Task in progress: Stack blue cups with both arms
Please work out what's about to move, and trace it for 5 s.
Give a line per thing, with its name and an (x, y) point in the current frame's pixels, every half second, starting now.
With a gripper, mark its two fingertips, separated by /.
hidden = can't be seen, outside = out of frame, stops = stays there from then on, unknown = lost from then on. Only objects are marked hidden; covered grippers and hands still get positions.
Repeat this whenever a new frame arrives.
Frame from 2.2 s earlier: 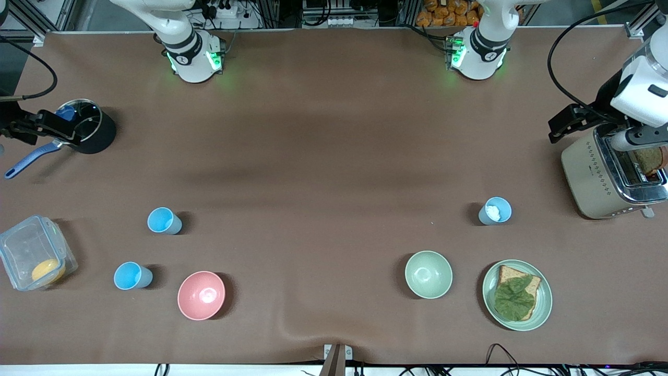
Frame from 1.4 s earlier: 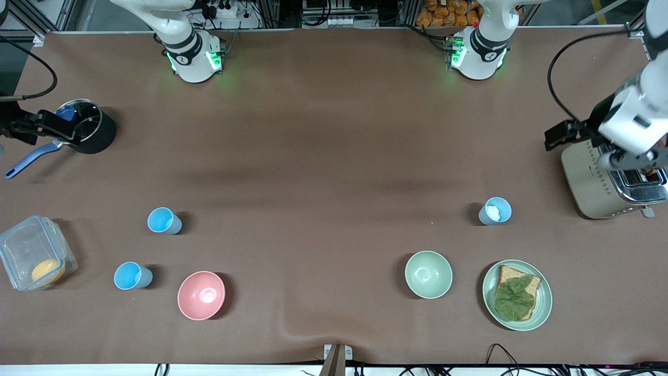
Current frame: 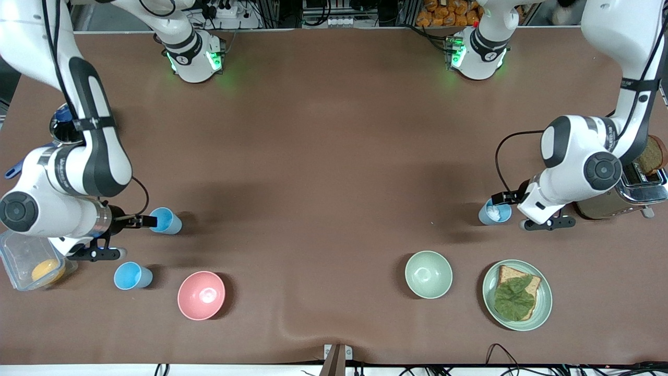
blue cup: (164, 221) (164, 221) (164, 221) (163, 222) (159, 220) (162, 210) (178, 199) (194, 188) (211, 180) (238, 173) (283, 171)
pale blue cup with white contents: (495, 211) (495, 211) (493, 211) (482, 209) (446, 199) (404, 191) (351, 187) (334, 189) stops
robot's left gripper: (496, 203)/(524, 200) (497, 208)/(519, 205) (502, 208)/(504, 207) (494, 208)/(494, 208) (454, 196)/(455, 195) (416, 185)/(417, 185) (358, 183)/(359, 182) (340, 183)/(341, 183) (336, 188)/(346, 181) (334, 203)/(356, 186) (358, 217)/(379, 197)
robot's right gripper: (124, 224)/(154, 223) (135, 223)/(162, 224) (148, 222)/(163, 222) (154, 223)/(156, 223) (147, 223)/(149, 223) (151, 209)/(152, 209) (170, 200)/(171, 200) (182, 190)/(183, 190) (205, 176)/(207, 176) (233, 169)/(234, 170) (275, 168)/(276, 168)

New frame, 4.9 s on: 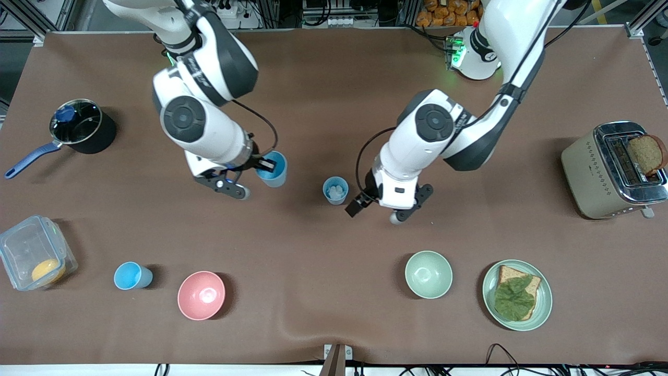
blue cup: (271, 169) (314, 176) (323, 179) (332, 182) stops
robot's left gripper: (351, 213)/(373, 194) (382, 224)/(403, 203) (410, 228)/(432, 208) (440, 232)/(465, 214) (484, 234)/(513, 221) (504, 233)/(534, 224) (523, 236)/(556, 226) (544, 224)/(581, 214) (558, 190)/(600, 179) (559, 176)/(603, 169) (554, 158)/(597, 151)
robot's right gripper: (262, 165)/(264, 166) (305, 172)/(306, 172) (322, 172)/(323, 173) (326, 175)/(327, 176) (328, 176)/(329, 177) (325, 173)/(334, 180) (287, 182)/(312, 199) (202, 211)/(232, 216) (168, 209)/(199, 205) (123, 182)/(155, 179) (81, 140)/(117, 142)

